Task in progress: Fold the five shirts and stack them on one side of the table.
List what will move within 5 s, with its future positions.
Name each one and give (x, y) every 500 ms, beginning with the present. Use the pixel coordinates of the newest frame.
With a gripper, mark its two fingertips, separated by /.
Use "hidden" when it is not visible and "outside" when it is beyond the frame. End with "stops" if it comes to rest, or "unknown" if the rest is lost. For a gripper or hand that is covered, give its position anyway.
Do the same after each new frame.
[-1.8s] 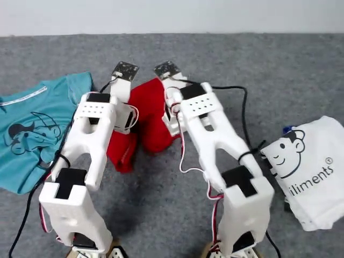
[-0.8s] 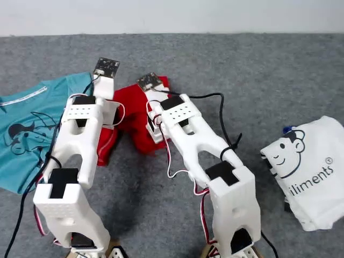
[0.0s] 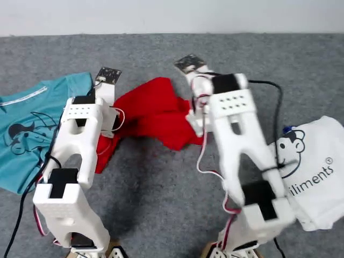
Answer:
red shirt: (150, 119) (153, 135) (161, 136) (169, 137) (171, 139) (173, 141) (175, 139) (182, 127) (195, 107) (194, 131) (183, 164)
left gripper: (105, 137)/(111, 138) (90, 131)/(105, 138) (94, 128)/(111, 133) (99, 124)/(117, 128) (99, 149)/(118, 159) (100, 170)/(117, 181) (105, 163)/(111, 167) (100, 124)/(105, 126) (95, 109)/(100, 111) (69, 111)/(76, 113) (58, 120)/(67, 123)
right gripper: (196, 128)/(203, 125) (225, 124)/(232, 121) (231, 124)/(238, 121) (236, 123)/(243, 120) (236, 123)/(243, 121) (235, 124)/(242, 121) (235, 121)/(242, 118) (236, 100)/(244, 97) (256, 73)/(267, 71) (288, 98)/(302, 96) (286, 105)/(300, 103)

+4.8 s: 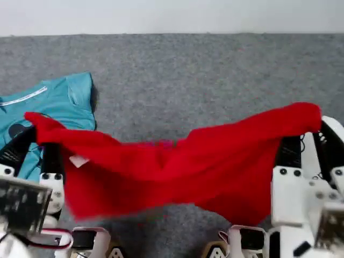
red shirt: (178, 166) (183, 154) (183, 147) (181, 158) (180, 170) (180, 172) (179, 173) (178, 173) (177, 173) (179, 168) (180, 166)
left gripper: (39, 126)/(47, 128) (83, 105)/(90, 108) (103, 98)/(109, 100) (99, 128)/(104, 131) (94, 161)/(100, 164) (98, 182)/(104, 185) (100, 172)/(109, 176) (100, 143)/(115, 149) (109, 142)/(117, 145) (112, 140)/(117, 143) (110, 133)/(116, 136)
right gripper: (300, 121)/(314, 119) (265, 95)/(275, 93) (249, 85)/(256, 84) (246, 115)/(253, 113) (251, 159)/(257, 157) (253, 182)/(259, 180) (246, 177)/(256, 173) (237, 158)/(253, 153) (236, 152)/(246, 149) (239, 144)/(247, 142) (241, 153)/(249, 151)

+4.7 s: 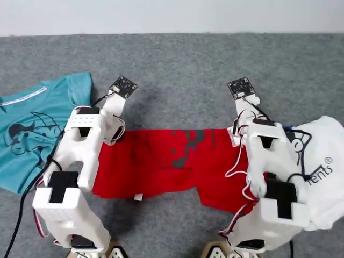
left gripper: (112, 139)/(118, 142) (108, 128)/(115, 132) (110, 125)/(119, 129) (114, 129)/(122, 132) (114, 131)/(122, 135) (113, 135)/(121, 138) (113, 137)/(121, 140) (113, 137)/(121, 140) (113, 137)/(121, 140) (114, 134)/(122, 137) (109, 130)/(117, 133)
right gripper: (241, 140)/(248, 138) (242, 162)/(249, 159) (239, 172)/(247, 168) (240, 184)/(249, 179) (245, 200)/(254, 191) (246, 203)/(252, 193) (247, 193)/(252, 187) (249, 175)/(253, 169) (247, 159)/(254, 152) (243, 161)/(254, 151) (239, 145)/(247, 138)

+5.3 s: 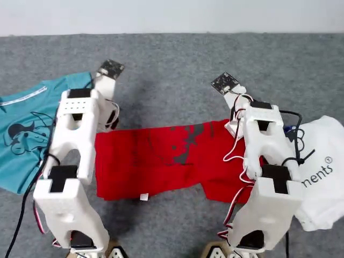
red shirt: (181, 160) (184, 153) (186, 150) (185, 146) (183, 145) (183, 145) (184, 145) (184, 146) (181, 142) (178, 139) (178, 138)
left gripper: (105, 127)/(113, 130) (111, 137)/(120, 141) (120, 144)/(131, 150) (118, 130)/(128, 135) (114, 106)/(123, 109) (111, 100)/(120, 103) (112, 102)/(120, 104) (112, 103)/(120, 106) (112, 108)/(120, 111) (127, 114)/(136, 118) (158, 135)/(166, 140)
right gripper: (236, 135)/(243, 131) (241, 126)/(248, 122) (247, 121)/(254, 118) (245, 134)/(255, 128) (245, 157)/(258, 147) (248, 196)/(258, 177) (247, 196)/(255, 183) (246, 190)/(250, 184) (241, 164)/(245, 158) (240, 140)/(245, 135) (243, 129)/(248, 125)

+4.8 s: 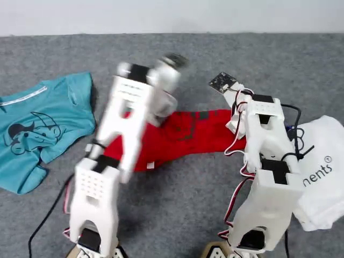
left gripper: (150, 123)/(159, 127) (169, 154)/(177, 159) (171, 161)/(179, 167) (173, 153)/(181, 158) (164, 137)/(172, 142) (138, 123)/(146, 128) (139, 125)/(147, 129) (139, 125)/(147, 130) (139, 125)/(147, 129) (124, 128)/(137, 133) (99, 135)/(120, 141)
right gripper: (238, 132)/(243, 128) (249, 125)/(256, 122) (257, 123)/(265, 120) (266, 134)/(276, 132) (240, 144)/(252, 141) (217, 166)/(230, 160) (213, 158)/(222, 154) (207, 149)/(215, 145) (199, 141)/(206, 138) (205, 136)/(214, 132) (224, 128)/(234, 125)

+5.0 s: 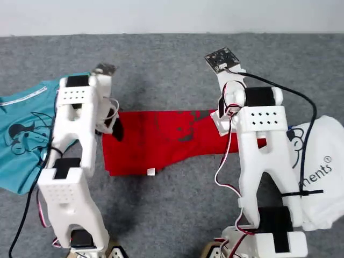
red shirt: (181, 138) (181, 138) (182, 137) (190, 136) (208, 135) (222, 131) (227, 131) (227, 132) (228, 133) (231, 134) (236, 134)
left gripper: (99, 135)/(120, 141) (99, 145)/(119, 152) (109, 149)/(119, 153) (129, 135)/(135, 137) (186, 129)/(191, 132) (229, 120)/(235, 124) (247, 110)/(253, 114) (260, 90)/(278, 98) (221, 88)/(237, 94) (195, 105)/(206, 110) (196, 112)/(207, 117)
right gripper: (224, 128)/(234, 125) (222, 136)/(232, 132) (226, 140)/(236, 137) (232, 142)/(243, 138) (255, 144)/(266, 143) (288, 146)/(298, 147) (301, 145)/(311, 147) (301, 145)/(311, 147) (259, 137)/(269, 136) (212, 138)/(221, 134) (231, 141)/(240, 139)

